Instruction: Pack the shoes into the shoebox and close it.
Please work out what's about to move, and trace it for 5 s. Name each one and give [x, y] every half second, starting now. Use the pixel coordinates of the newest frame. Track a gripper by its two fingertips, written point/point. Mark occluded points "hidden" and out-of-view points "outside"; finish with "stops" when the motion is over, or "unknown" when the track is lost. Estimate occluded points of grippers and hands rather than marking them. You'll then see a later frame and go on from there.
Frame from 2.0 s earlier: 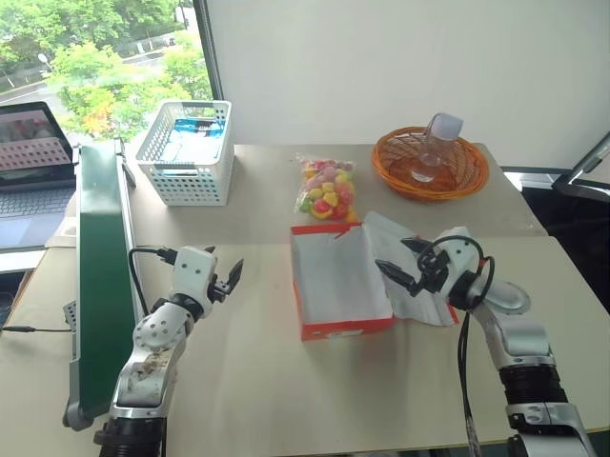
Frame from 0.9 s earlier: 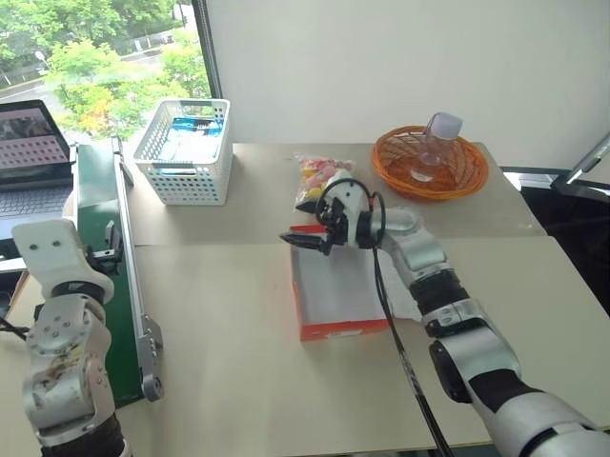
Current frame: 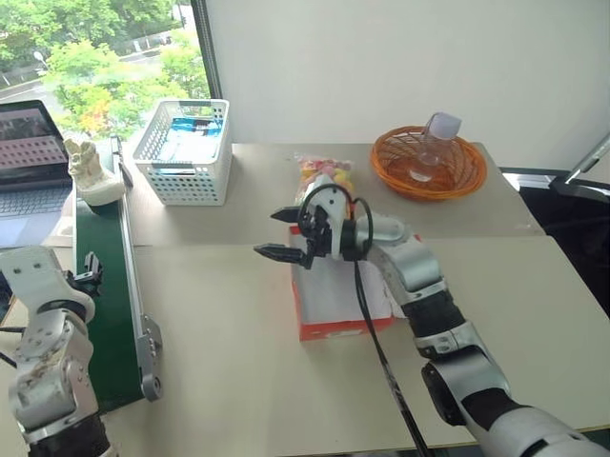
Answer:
cream clog shoe: [94, 175] [90, 200] [99, 230] [123, 221] [146, 211] [246, 178] [325, 150] [330, 149] [337, 146] [354, 149] [349, 229]
left gripper: [40, 257]/[91, 252] [63, 198]/[106, 195] [84, 213]/[105, 213] [102, 204]/[118, 205] [120, 195]/[132, 197] [230, 155]/[237, 161] [311, 124]/[320, 132] [318, 121]/[327, 130] [303, 127]/[328, 138] [268, 134]/[299, 155] [271, 173]/[297, 194]
right gripper: [254, 248]/[270, 216] [260, 249]/[277, 217] [262, 249]/[280, 217] [265, 245]/[283, 214] [267, 241]/[286, 210] [288, 188]/[311, 171] [349, 118]/[350, 110] [346, 123]/[351, 112] [353, 130]/[358, 118] [372, 137]/[376, 126] [352, 209]/[353, 200]

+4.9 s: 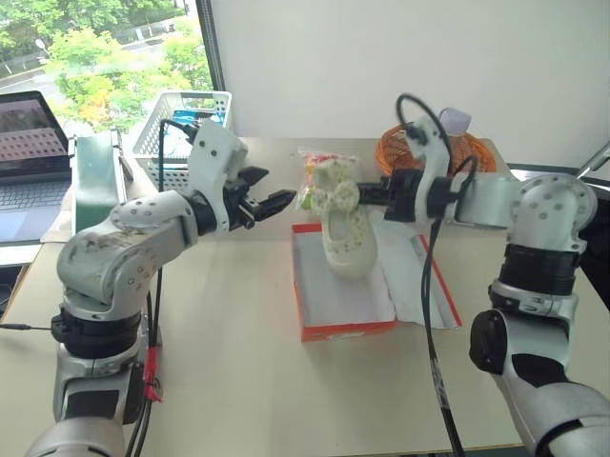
cream clog shoe: [344, 218] [370, 275] [373, 278] [368, 279] [350, 278] stops
cream clog shoe: hidden hidden hidden hidden hidden [59, 125] [92, 158] [95, 188] [95, 218] [95, 228] [97, 223]
red shoebox with hinged lid: [356, 279] [363, 276] [368, 274] [369, 274] [359, 278] stops
left gripper: [270, 171]/[296, 193] [274, 177]/[301, 198] [276, 177]/[303, 199] [278, 179]/[305, 201] [256, 185]/[284, 203] [175, 215]/[212, 218] [67, 249]/[119, 248] [65, 254]/[116, 252] [77, 251]/[127, 248] [91, 249]/[132, 244] [97, 245]/[133, 239]
right gripper: [349, 197]/[350, 188] [362, 255]/[366, 249] [367, 261]/[371, 254] [351, 254]/[372, 239] [347, 210]/[376, 198] [289, 208]/[310, 185] [259, 246]/[268, 211] [255, 252]/[265, 215] [270, 245]/[285, 212] [279, 242]/[295, 210] [279, 242]/[296, 209]

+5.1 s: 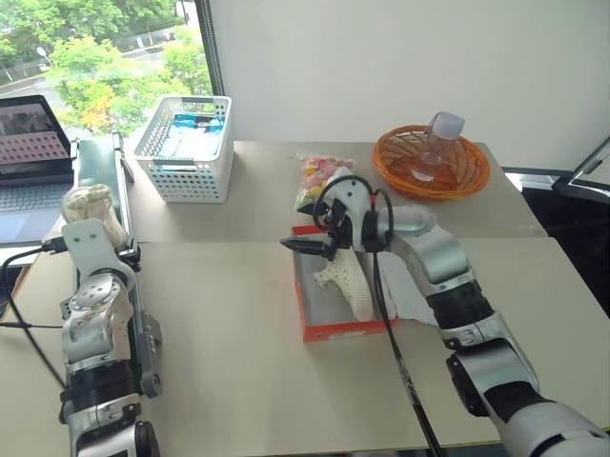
cream clog shoe: [348, 278] [350, 279] [343, 279] [343, 279] [343, 279] [343, 279] [342, 279] [346, 280] [352, 278] [365, 276] [377, 275]
cream clog shoe: [97, 221] [154, 69] [285, 105] [320, 143] [328, 142] [322, 165] [329, 231] [323, 258] [322, 279] [340, 284] [356, 288]
red shoebox with hinged lid: [356, 280] [359, 280] [354, 279] [354, 279] [354, 279] [353, 279] [351, 279] [354, 279] [358, 278] [369, 276] [379, 275]
left gripper: [98, 244]/[133, 238] [151, 135]/[188, 129] [254, 149]/[300, 158] [287, 181]/[330, 192] [291, 187]/[334, 199] [280, 187]/[319, 216] [264, 191]/[297, 220] [262, 206]/[293, 236] [260, 215]/[292, 248] [268, 218]/[297, 250] [276, 222]/[304, 255]
right gripper: [279, 242]/[296, 209] [274, 191]/[296, 176] [335, 132]/[326, 104] [335, 119]/[333, 94] [341, 137]/[347, 119] [333, 157]/[338, 140] [335, 217]/[337, 206] [326, 243]/[327, 234] [325, 265]/[327, 257] [334, 272]/[340, 259] [335, 279]/[350, 253]

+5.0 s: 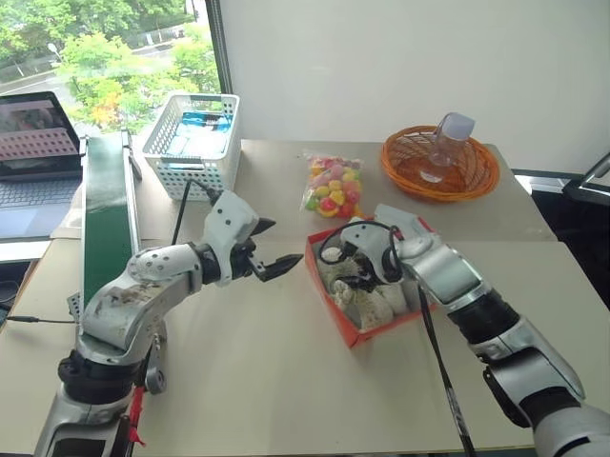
red shoebox with hinged lid: [379, 275] [379, 275] [378, 275] [375, 274] [374, 274] [377, 270] [381, 257] [360, 277] stops
left gripper: [276, 222]/[304, 255] [291, 231]/[314, 268] [306, 238]/[321, 277] [311, 239]/[320, 280] [293, 242]/[301, 284] [286, 243]/[296, 285] [283, 243]/[295, 284] [266, 235]/[282, 274] [261, 255]/[280, 291] [265, 256]/[285, 293] [271, 255]/[291, 294]
right gripper: [335, 279]/[350, 253] [338, 246]/[361, 225] [447, 284]/[462, 277] [443, 337]/[450, 336] [425, 312]/[431, 310] [440, 288]/[447, 285] [444, 266]/[453, 262] [405, 204]/[411, 200] [319, 248]/[323, 244] [331, 265]/[339, 255] [353, 269]/[364, 250]

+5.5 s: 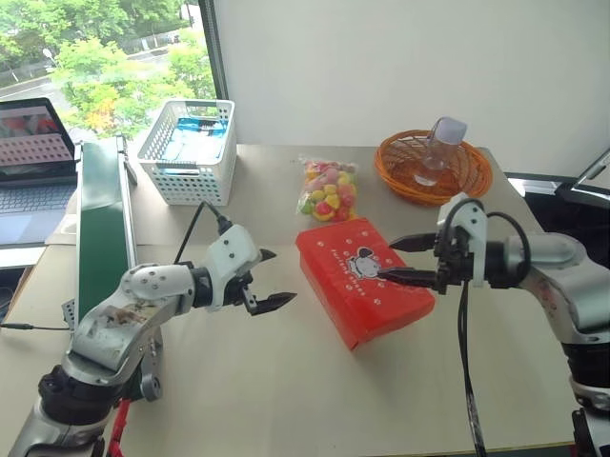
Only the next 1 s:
left gripper: [277, 255]/[297, 294] [277, 262]/[302, 298] [281, 272]/[311, 307]
right gripper: [374, 273]/[389, 246] [408, 274]/[429, 252] [435, 285]/[459, 269]

